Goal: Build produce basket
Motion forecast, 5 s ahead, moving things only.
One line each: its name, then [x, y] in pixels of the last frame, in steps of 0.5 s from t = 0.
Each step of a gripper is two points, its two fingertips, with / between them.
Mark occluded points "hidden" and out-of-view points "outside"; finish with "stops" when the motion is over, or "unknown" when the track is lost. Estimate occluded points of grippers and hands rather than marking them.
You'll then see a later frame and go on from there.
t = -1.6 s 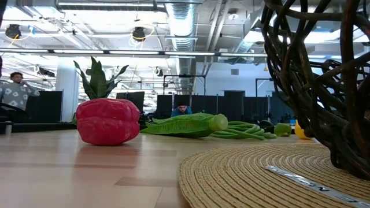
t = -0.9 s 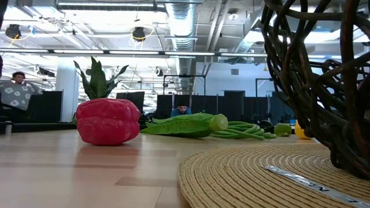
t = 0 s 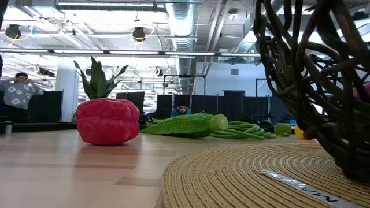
dark wicker basket: [340, 81] [339, 81] [338, 81] [338, 81] [338, 81] [338, 81] [341, 82] [325, 86] [305, 84] [296, 83] [292, 82]
round woven placemat: [290, 176] [290, 176] [290, 176] [290, 176] [290, 176] [290, 176] [295, 175] [285, 172] [278, 168] [273, 166] [271, 166]
pale green cabbage: hidden hidden [353, 53] [353, 53] [353, 53] [353, 53] [355, 55] [343, 69] [320, 77] [301, 80] [291, 81]
purple onion bunch: [365, 95] [364, 99] [363, 103] [363, 104] [363, 104] [363, 104] [364, 105] hidden [356, 103] [348, 102] [342, 101]
robot's left gripper: outside outside [145, 44]/[143, 44] [174, 55]/[174, 55] [188, 98]/[188, 98] [217, 128]/[217, 128] [220, 160]/[220, 160] [215, 157]/[215, 157] [211, 151]/[211, 151] [189, 126]/[189, 126] [139, 89]/[139, 89]

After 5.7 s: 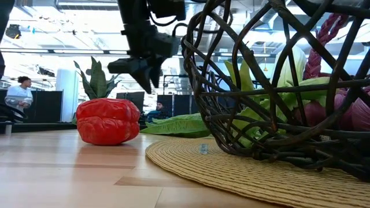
corn in green husk: [188, 125] [192, 125] [195, 125] [197, 124] [197, 124] [189, 105] [183, 51] [181, 9] [197, 9] [245, 29] [269, 51]
robot's left gripper: [155, 89]/[149, 94] [173, 91]/[164, 98] [177, 114]/[164, 120] [183, 127]/[172, 135] [183, 128]/[181, 129] [171, 107]/[171, 107] [170, 50]/[170, 50] outside outside [232, 43]/[232, 43] [246, 55]/[246, 55]

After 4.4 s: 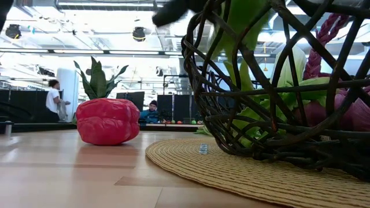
corn in green husk: [240, 24] [264, 46] [260, 62] [257, 72] stops
dark wicker basket: [292, 82] [289, 81] [281, 83] stops
robot's left gripper: [227, 28]/[227, 28] [247, 55]/[247, 55] [243, 47]/[236, 55] [245, 17]/[231, 38] outside/[194, 6] outside [71, 64]/[66, 68] [87, 94]/[80, 97] [84, 96]/[70, 96] [83, 97]/[70, 95] [82, 108]/[69, 107]

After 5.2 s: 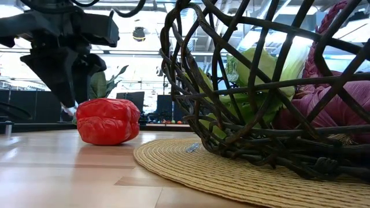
red bell pepper: [108, 121] [108, 121] [108, 121] [109, 121] [110, 121] [110, 121] [112, 122] [113, 122] [114, 122] [116, 122] [123, 122]
robot's left gripper: [83, 109]/[70, 108] [83, 109]/[69, 107] [83, 117]/[70, 117] [86, 116]/[73, 116] [87, 116]/[75, 118] [80, 118]/[63, 120] [95, 113]/[77, 117] [100, 112]/[84, 117] [99, 113]/[82, 119] [106, 135]/[89, 144] [117, 130]/[103, 137]

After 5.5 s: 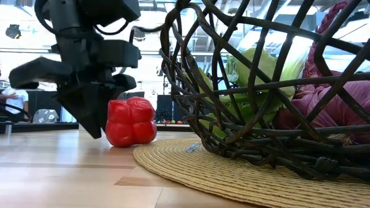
red bell pepper: [131, 122] [134, 121] [134, 121] [132, 121] [129, 122] [125, 122] hidden hidden hidden [213, 28] [201, 40]
robot's left gripper: [108, 136]/[97, 138] [85, 140]/[73, 142] [103, 135]/[90, 139] [118, 133]/[107, 137] [124, 131]/[112, 134] [118, 133]/[117, 133] [125, 96]/[125, 96] [176, 2]/[176, 2] [226, 16]/[226, 16] [200, 48]/[199, 48] [204, 42]/[197, 47]

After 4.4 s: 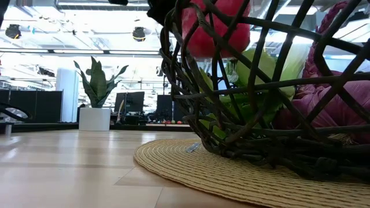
red bell pepper: [216, 26] [203, 38] [204, 43] [208, 45] [209, 46] [209, 46] [209, 46] [196, 51] [174, 55] [150, 57] [150, 57]
corn in green husk: [256, 74] [256, 74] [257, 75] [257, 75] [257, 76] [257, 76] [257, 76] [242, 76] [219, 76] [197, 78] [197, 78]
dark wicker basket: [279, 83] [279, 83] [279, 83] [279, 83] [279, 83] [279, 83] [279, 83] [271, 84] [258, 83] [246, 81] [246, 81]
round woven placemat: [264, 167] [264, 167] [264, 167] [264, 167] [264, 167] [264, 167] [264, 167] [258, 167] [246, 167] [234, 167] [234, 167]
pale green cabbage: [289, 75] [289, 75] [289, 75] [289, 75] [289, 75] [289, 75] [289, 75] [276, 78] [255, 81] [234, 82] [234, 82]
purple onion bunch: [335, 99] [335, 99] [335, 99] [335, 99] [335, 99] [335, 99] [335, 99] [330, 95] [317, 86] [298, 76] [298, 76]
robot's left gripper: [198, 50]/[198, 50] [204, 45]/[197, 48] [200, 30]/[193, 35] [200, 23]/[191, 24] [139, 29]/[132, 32] [109, 54]/[103, 55] [113, 58]/[115, 57] [120, 55]/[122, 53] stops
robot's right gripper: outside outside outside outside outside [369, 41]/[369, 41] outside outside outside outside [340, 66]/[340, 66]

